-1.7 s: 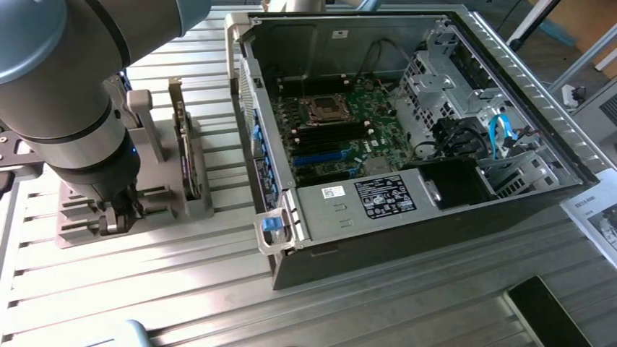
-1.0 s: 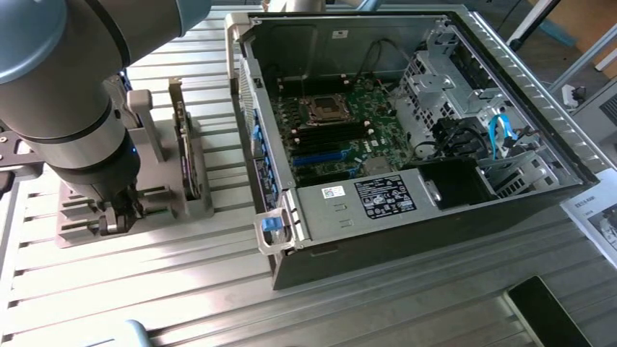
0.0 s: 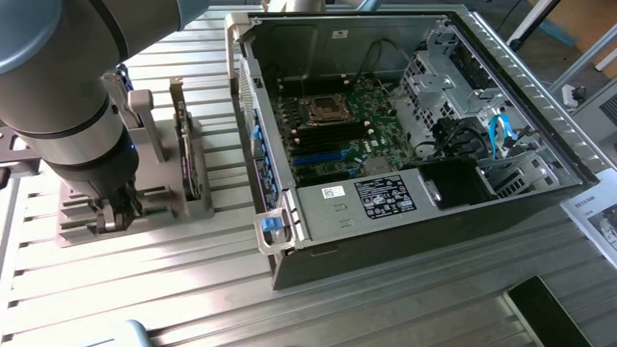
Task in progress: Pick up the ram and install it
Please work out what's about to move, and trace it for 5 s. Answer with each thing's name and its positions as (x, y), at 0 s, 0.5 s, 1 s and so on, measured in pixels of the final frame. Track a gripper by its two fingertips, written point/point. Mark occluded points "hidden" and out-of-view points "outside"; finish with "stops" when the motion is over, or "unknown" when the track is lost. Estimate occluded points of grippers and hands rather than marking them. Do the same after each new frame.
green RAM stick: (115, 218) (113, 215) (111, 212) (108, 209) (105, 206) (102, 202) (98, 197) (94, 193) (89, 188) (85, 183) (78, 176)
gripper: (135, 212)/(135, 213) (134, 210)/(134, 211) (131, 206)/(131, 208) (130, 204)/(130, 205) (128, 201)/(128, 203) (126, 198)/(126, 199) (123, 192)/(122, 194) (119, 186)/(118, 188) (115, 181)/(115, 183) (111, 175)/(111, 176) (106, 168)/(106, 169)

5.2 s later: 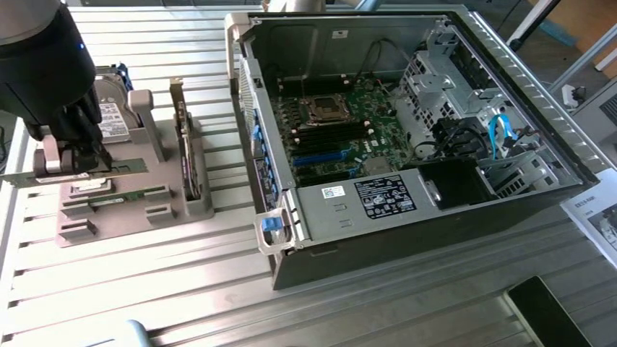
green RAM stick: (75, 173) (69, 168) (63, 162) (55, 153) (51, 150) (53, 147) (66, 145) (84, 143) (109, 140) (132, 137) (151, 135)
gripper: (105, 165)/(105, 167) (101, 159)/(100, 160) (96, 151)/(96, 153) (91, 143)/(91, 145) (86, 136)/(86, 138) (87, 135)/(86, 137) (98, 134)/(98, 136) (115, 132)/(115, 134) (133, 130)/(133, 132) (158, 128)/(158, 129) (179, 125)/(180, 127)

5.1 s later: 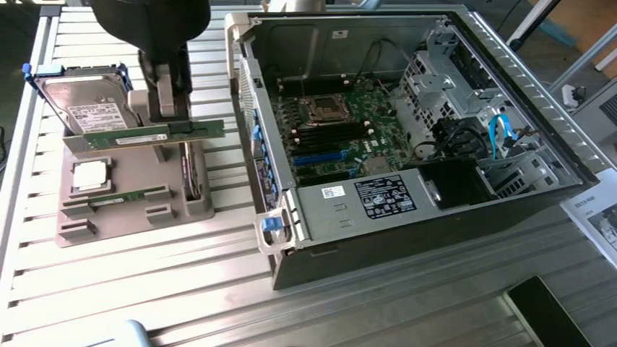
green RAM stick: (155, 135) (178, 132) (209, 128) (226, 126) (246, 124) (267, 121) (284, 119) (299, 117) (312, 116) (325, 114) (338, 113)
gripper: (183, 125)/(183, 127) (204, 123)/(204, 124) (230, 120)/(230, 121) (250, 117)/(251, 119) (270, 115)/(270, 117) (288, 113)/(288, 115) (305, 111)/(305, 112) (318, 110)/(318, 111) (331, 108)/(331, 109) (344, 106)/(345, 108) (357, 105)/(357, 107)

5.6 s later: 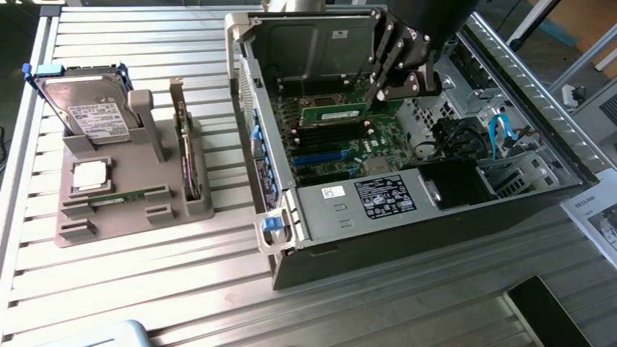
green RAM stick: (354, 111) (365, 110) (367, 110) (367, 109) (366, 107) (364, 104) (362, 100) (360, 97) (358, 93) (354, 89) (352, 85)
gripper: (373, 103)/(374, 105) (385, 102)/(386, 103) (389, 101)/(390, 103) (389, 101)/(390, 103) (388, 100)/(389, 101) (386, 97)/(387, 98) (384, 94)/(385, 95) (382, 90)/(383, 92) (380, 87)/(381, 88) (377, 82)/(378, 83) (374, 77)/(375, 78)

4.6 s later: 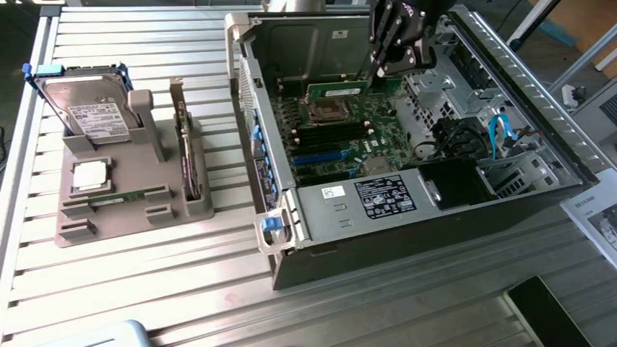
green RAM stick: (354, 89) (351, 84) (348, 79) (345, 74) (343, 72) (342, 71) (342, 71) (343, 72) (347, 73) (350, 74) (354, 76)
gripper: (377, 81)/(377, 82) (373, 76)/(374, 77) (371, 73)/(372, 74) (368, 68)/(368, 69) (365, 64)/(366, 65) (365, 63)/(366, 65) (365, 63)/(366, 65) (365, 64)/(365, 65) (369, 63)/(369, 65) (377, 63)/(377, 64) (376, 67)/(376, 68)

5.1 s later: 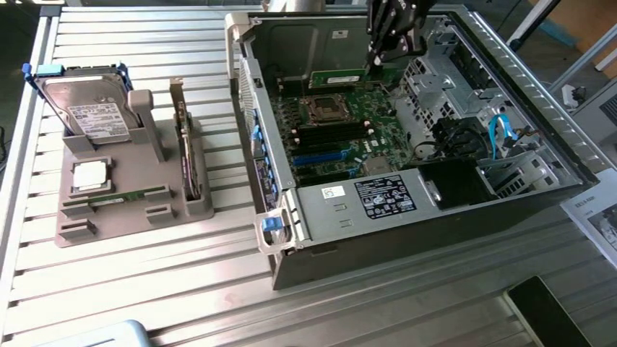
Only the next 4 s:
green RAM stick: (355, 76) (352, 83) (350, 88) (349, 93) (347, 99) (344, 105) (343, 108) (346, 108) (348, 109)
gripper: (375, 68)/(376, 69) (373, 75)/(373, 76) (370, 81)/(371, 82) (368, 87)/(368, 88) (366, 92)/(367, 94) (363, 100)/(364, 101) (363, 102)/(363, 103) (366, 102)/(366, 103) (368, 102)/(369, 103)

